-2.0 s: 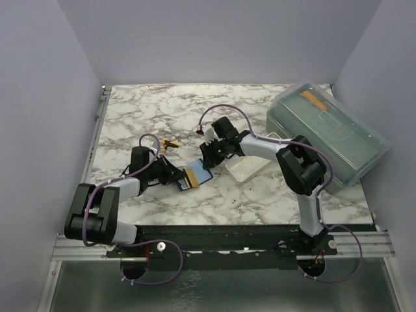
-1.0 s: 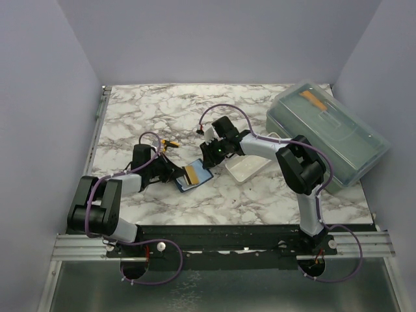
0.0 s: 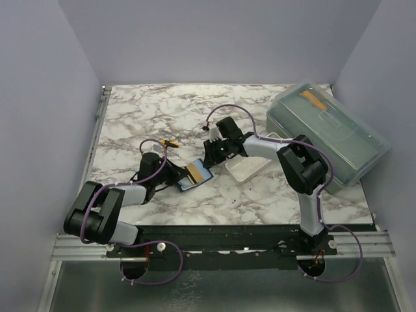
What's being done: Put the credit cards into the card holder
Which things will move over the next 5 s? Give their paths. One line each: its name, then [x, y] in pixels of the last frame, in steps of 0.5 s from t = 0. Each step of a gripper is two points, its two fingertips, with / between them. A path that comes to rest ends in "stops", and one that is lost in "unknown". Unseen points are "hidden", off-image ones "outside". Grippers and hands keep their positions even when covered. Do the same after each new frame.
blue card holder: [194, 175] [193, 177] [193, 176] [194, 177] [196, 179] [195, 180] [194, 181] [194, 184] stops
gold credit card: [194, 174] [194, 175] [198, 172] [197, 173] [201, 173] [201, 175] [200, 177] [200, 180] stops
robot's left gripper: [188, 172]/[188, 172] [186, 175]/[191, 170] [190, 173]/[194, 169] [185, 180]/[192, 174] [197, 179]/[201, 176] [192, 178]/[198, 174] [195, 179]/[195, 179] [191, 177]/[197, 173] [191, 179]/[194, 178] [192, 182]/[193, 181] [192, 182]/[192, 182]
robot's right gripper: [203, 167]/[206, 165] [203, 167]/[205, 165] [203, 166]/[205, 165] [203, 166]/[205, 165] [203, 166]/[205, 165] [202, 168]/[205, 167] [202, 171]/[207, 170] [202, 177]/[208, 175] [207, 173]/[212, 171] [200, 175]/[206, 175] [200, 176]/[206, 175]

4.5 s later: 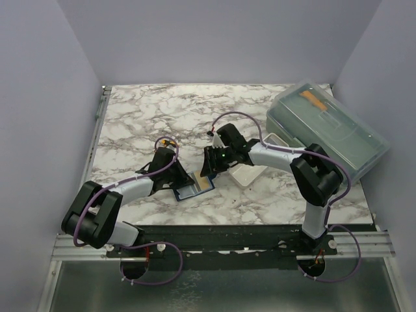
gold credit card: [201, 181] [201, 181] [200, 181] [199, 181] [196, 183] [191, 184] [187, 185] [183, 186] stops
robot's left gripper: [192, 182]/[193, 181] [192, 182]/[192, 182] [192, 182]/[192, 182] [190, 182]/[191, 182] [183, 177]/[185, 176] [174, 167]/[177, 165] [173, 169]/[177, 166] [172, 168]/[176, 165] [175, 170]/[182, 166] [186, 165]/[195, 162] [189, 165]/[198, 163]
robot's right gripper: [201, 175]/[206, 175] [200, 176]/[206, 175] [200, 178]/[205, 178] [198, 178]/[202, 178] [192, 179]/[197, 178] [187, 181]/[193, 180] [184, 184]/[192, 183] [183, 184]/[194, 183] [209, 168]/[223, 162] [258, 150]/[271, 144] [269, 149]/[274, 146]

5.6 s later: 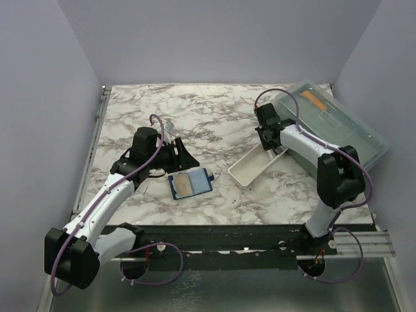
silver credit card with black stripe: [275, 149] [241, 129] [213, 145] [207, 149] [201, 158] [193, 172] [186, 183] [189, 185] [191, 186] stops
robot's left gripper: [190, 166]/[199, 163] [198, 162]/[206, 157] [203, 159]/[207, 154] [205, 155]/[206, 154] [197, 159]/[197, 159] [187, 179]/[187, 179] [187, 187]/[187, 187] [191, 189]/[191, 189] [191, 188]/[191, 188] [192, 186]/[192, 186] [193, 185]/[193, 185]
robot's right gripper: [271, 146]/[271, 146] [242, 129]/[242, 129] [216, 144]/[216, 144] [210, 148]/[210, 148] [206, 154]/[208, 155] [200, 175]/[203, 175] [205, 178]/[206, 177] [205, 168]/[206, 168] [207, 164]/[208, 164] stops

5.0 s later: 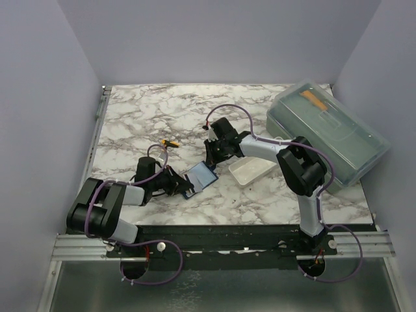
silver credit card with black stripe: [193, 183] [194, 182] [193, 180] [194, 179] [197, 178] [198, 179] [201, 177] [204, 178] [206, 177] stops
robot's left gripper: [193, 185]/[193, 185] [193, 184]/[193, 184] [192, 180]/[192, 180] [195, 180]/[195, 180] [196, 182]/[198, 179] [188, 182]/[195, 174] [196, 177]/[201, 171] [199, 176]/[204, 170] [199, 179]/[201, 177] stops
robot's right gripper: [208, 164]/[208, 164] [208, 164]/[208, 164] [208, 164]/[208, 164] [207, 165]/[207, 165] [207, 165]/[207, 165] [207, 165]/[207, 165] [207, 165]/[207, 165] [210, 166]/[211, 165] [214, 168]/[216, 167] stops

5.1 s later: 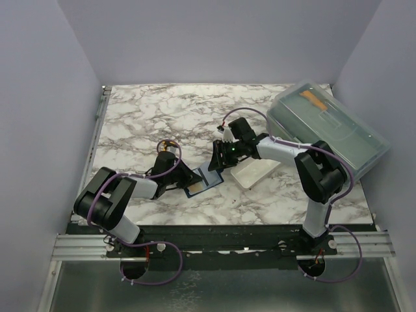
silver credit card with black stripe: [207, 175] [207, 175] [204, 175] [200, 176] [194, 180] [190, 183] stops
robot's left gripper: [200, 178]/[200, 178] [200, 178]/[200, 178] [198, 179]/[199, 177] [188, 176]/[193, 172] [164, 146]/[177, 140] [174, 151]/[190, 147] [183, 176]/[193, 172] [189, 183]/[195, 179] [187, 184]/[190, 182] [190, 181]/[192, 179] [195, 179]/[200, 176]
robot's right gripper: [209, 169]/[216, 169] [206, 172]/[210, 172] [202, 175]/[207, 175] [198, 178]/[203, 178] [195, 177]/[202, 175] [226, 157]/[235, 154] [213, 165]/[221, 162] [204, 176]/[208, 175] [198, 178]/[201, 178] [199, 176]/[206, 175] [203, 178]/[215, 176]

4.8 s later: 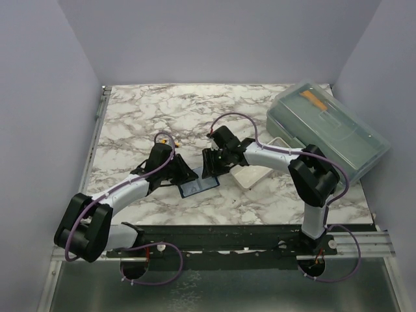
silver credit card with black stripe: hidden hidden [280, 151] [280, 151] [280, 151] [280, 151] [280, 151] [280, 151] [279, 151] [274, 149] [269, 149]
robot's left gripper: [195, 178]/[198, 176] [194, 172]/[204, 166] [197, 168]/[207, 163] [196, 168]/[207, 164] [196, 168]/[206, 164] [195, 169]/[206, 165] [195, 170]/[206, 166] [196, 171]/[207, 167] [197, 172]/[208, 168] [203, 170]/[212, 165] [232, 155]/[238, 150]
robot's right gripper: [202, 177]/[211, 176] [221, 159]/[238, 153] [273, 151]/[286, 146] [277, 150]/[285, 145] [280, 148]/[285, 145] [282, 146]/[283, 146] [280, 146]/[280, 146] [279, 148]/[279, 148] [277, 144]/[277, 144] [275, 145]/[275, 145] [274, 149]/[274, 149]

